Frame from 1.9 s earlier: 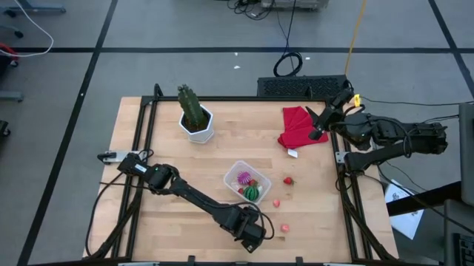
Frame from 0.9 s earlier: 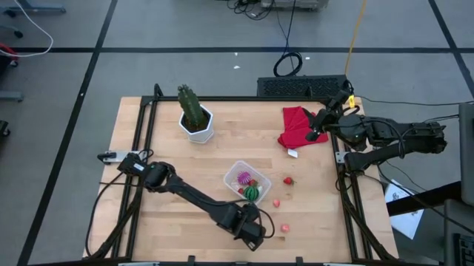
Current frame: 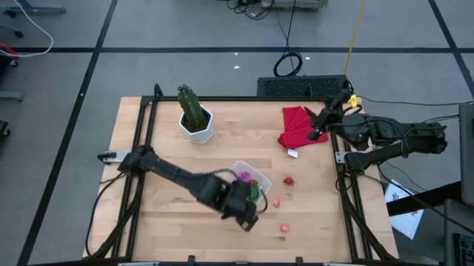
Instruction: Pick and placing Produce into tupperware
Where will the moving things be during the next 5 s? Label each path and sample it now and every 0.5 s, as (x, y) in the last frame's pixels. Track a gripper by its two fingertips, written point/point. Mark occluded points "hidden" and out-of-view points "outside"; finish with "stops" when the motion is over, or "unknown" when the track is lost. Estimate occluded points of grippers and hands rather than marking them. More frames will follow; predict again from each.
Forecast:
robot's left gripper: (238, 206)/(247, 215) (247, 175)/(256, 182) (248, 179)/(256, 186) (242, 184)/(250, 190) (243, 180)/(251, 187) (243, 179)/(251, 186) (242, 179)/(252, 187) (243, 173)/(255, 182) (193, 197)/(208, 201) (178, 209)/(193, 211) (176, 209)/(192, 211)
robot's right gripper: (305, 107)/(313, 96) (311, 104)/(319, 94) (312, 104)/(320, 93) (312, 104)/(320, 93) (311, 104)/(320, 93) (312, 104)/(320, 93) (312, 104)/(320, 93) (312, 105)/(320, 94) (300, 155)/(300, 143) (293, 172)/(292, 162) (292, 185)/(291, 175)

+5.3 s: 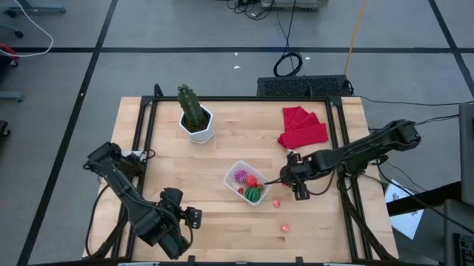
robot's right gripper: (289, 187)/(287, 177) (288, 188)/(286, 178) (287, 187)/(286, 179) (288, 186)/(287, 179) (288, 186)/(287, 180) (285, 184)/(283, 177) (268, 183)/(266, 176) (255, 189)/(252, 183) (256, 183)/(253, 177) stops

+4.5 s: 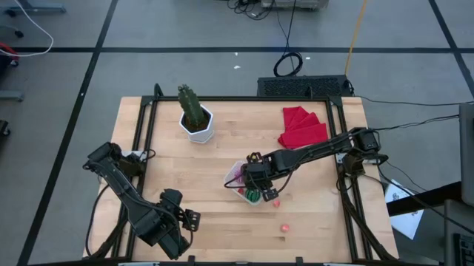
robot's left gripper: (173, 211)/(189, 215) (173, 211)/(189, 215) (173, 211)/(189, 215) (173, 211)/(189, 215) (173, 210)/(189, 213) (167, 211)/(182, 218) (156, 204)/(170, 211) (158, 200)/(172, 209) stops
robot's right gripper: (256, 185)/(254, 178) (257, 185)/(254, 178) (255, 185)/(251, 177) (285, 188)/(282, 180) (282, 201)/(281, 193) (280, 208)/(280, 200) (278, 209)/(281, 202) (276, 207)/(279, 200) (275, 207)/(278, 200) (276, 206)/(277, 202) (279, 206)/(281, 202)

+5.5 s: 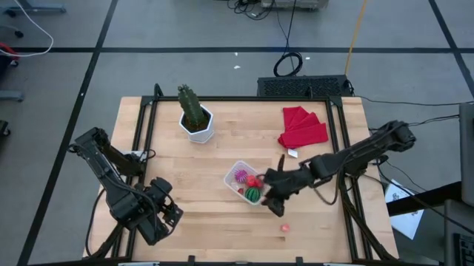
small pink fruit: (263, 199) (247, 182) hidden hidden hidden hidden hidden hidden (233, 183) stops
robot's right gripper: (263, 204)/(264, 200) (247, 187)/(247, 182) (240, 186)/(240, 181) (237, 185)/(237, 180) (241, 183)/(241, 178) (239, 182)/(239, 178) (240, 182)/(240, 178) (239, 183)/(239, 177) (238, 180)/(238, 173) (288, 206)/(287, 197) (298, 230)/(298, 220)

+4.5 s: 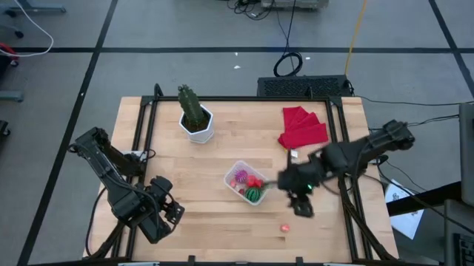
round pink peach: (284, 228) hidden hidden hidden hidden hidden hidden hidden hidden (264, 208) hidden
robot's right gripper: (288, 206)/(287, 197) (298, 230)/(298, 220) (295, 239)/(293, 223) (286, 248)/(282, 228) (286, 238)/(284, 219) (285, 237)/(284, 220) (285, 234)/(285, 221) (286, 229)/(286, 223) (285, 229)/(285, 224) (259, 208)/(258, 203) (249, 184)/(249, 179)

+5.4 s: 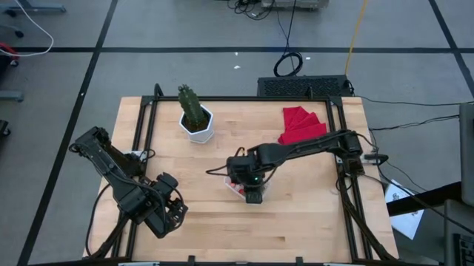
cactus in white pot: (196, 117) (196, 117) (196, 117) (196, 117) (196, 117) (196, 117) (196, 117) (196, 117) (196, 113) (197, 108) (198, 102)
robot's left gripper: (166, 193)/(179, 202) (166, 192)/(179, 202) (166, 192)/(179, 202) (166, 192)/(179, 202) (166, 192)/(179, 202) (176, 180)/(187, 192) (178, 159)/(190, 170) (189, 155)/(198, 163) (197, 136)/(204, 143) (204, 129)/(210, 136) (198, 116)/(203, 122)
robot's right gripper: (248, 192)/(248, 188) (248, 193)/(247, 187) (249, 192)/(249, 185) (249, 190)/(248, 183) (268, 189)/(267, 181) (283, 172)/(283, 170) (284, 167)/(284, 167) (291, 165)/(291, 164) (299, 148)/(299, 147) (297, 152)/(297, 152) (302, 150)/(302, 150)

